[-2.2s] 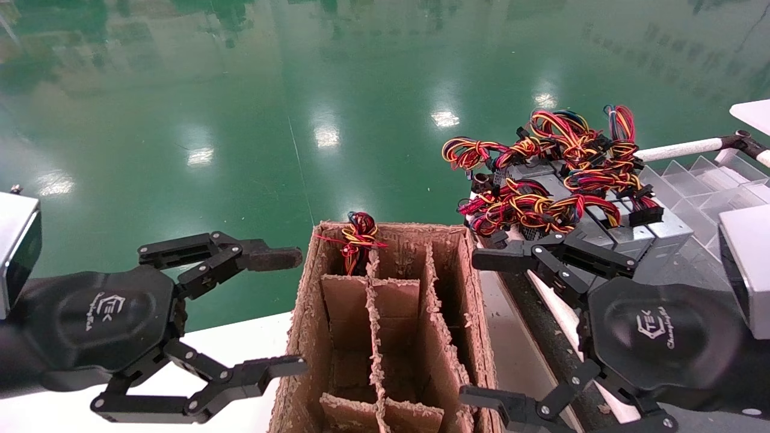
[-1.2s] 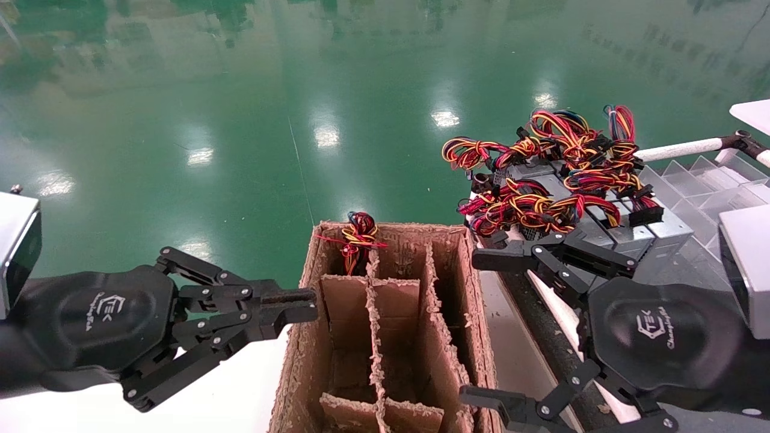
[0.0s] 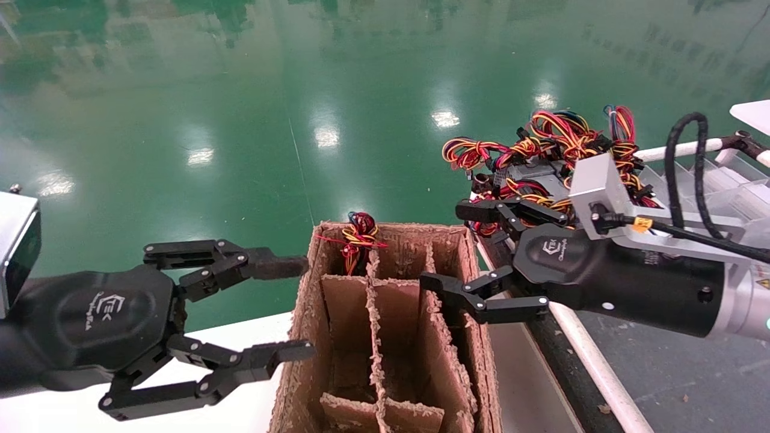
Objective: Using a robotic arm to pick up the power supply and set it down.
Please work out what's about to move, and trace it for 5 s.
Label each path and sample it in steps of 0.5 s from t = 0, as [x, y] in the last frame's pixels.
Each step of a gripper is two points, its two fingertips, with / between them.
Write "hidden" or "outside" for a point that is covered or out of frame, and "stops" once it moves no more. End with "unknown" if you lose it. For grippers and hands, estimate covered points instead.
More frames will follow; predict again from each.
gray power supply with colored cables: [356, 256] [356, 256] [356, 256] [356, 256] [356, 256] [355, 257] [394, 242] [448, 222] [502, 201] [558, 221] [608, 224]
robot's left gripper: [299, 290]/[298, 238] [285, 318]/[286, 218] [277, 329]/[280, 211] stops
robot's right gripper: [430, 286]/[454, 232] [388, 249]/[419, 213] [348, 225]/[383, 201] [343, 236]/[374, 212] [349, 242]/[371, 225] [355, 240]/[363, 233] [361, 215]/[366, 212] [417, 129]/[421, 127] [518, 98]/[521, 95] [627, 103]/[630, 101] [696, 108]/[699, 106]

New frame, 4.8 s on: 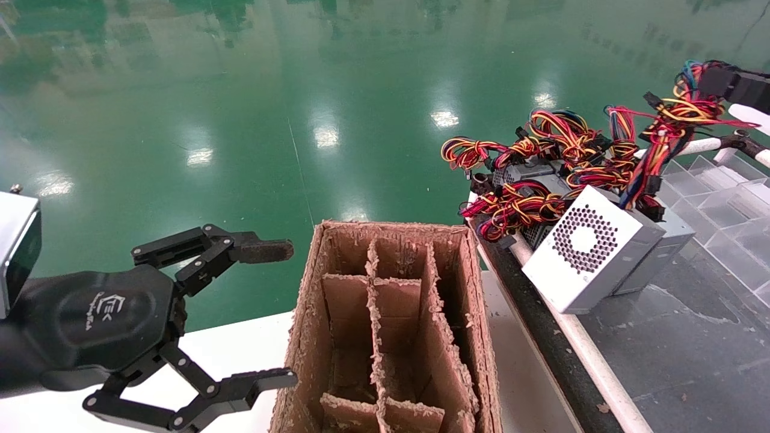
gray power supply with colored cables: [611, 219] [600, 235] [649, 240] [670, 250] [658, 264] [672, 260] [664, 259] [621, 268] [610, 271] stops
robot's right gripper: [685, 102]/[688, 99] [711, 121]/[714, 119] [743, 116]/[746, 113] [740, 134]/[744, 131] [723, 155]/[726, 152] [747, 160]/[751, 156] [719, 168]/[722, 164] [677, 185]/[680, 181] [668, 185]/[672, 180] [673, 145]/[685, 132] [630, 158]/[648, 131]

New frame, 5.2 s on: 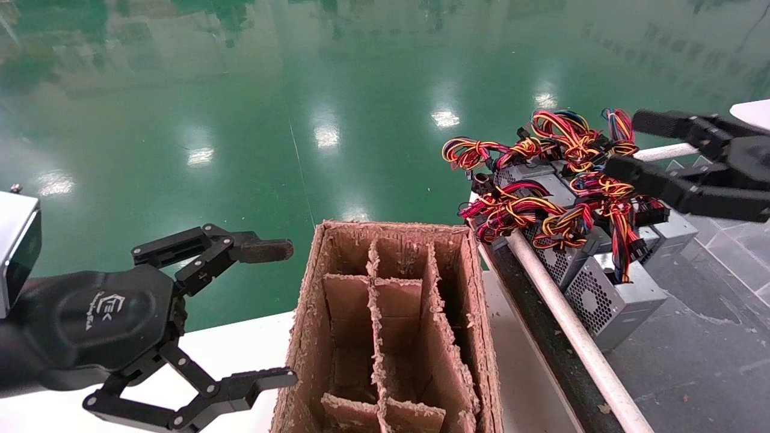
robot's right gripper: [605, 179]/[622, 145] [550, 237]/[563, 184] [504, 310]/[512, 234] [468, 397]/[472, 292] [465, 407]/[468, 298] [467, 401]/[470, 294] stops

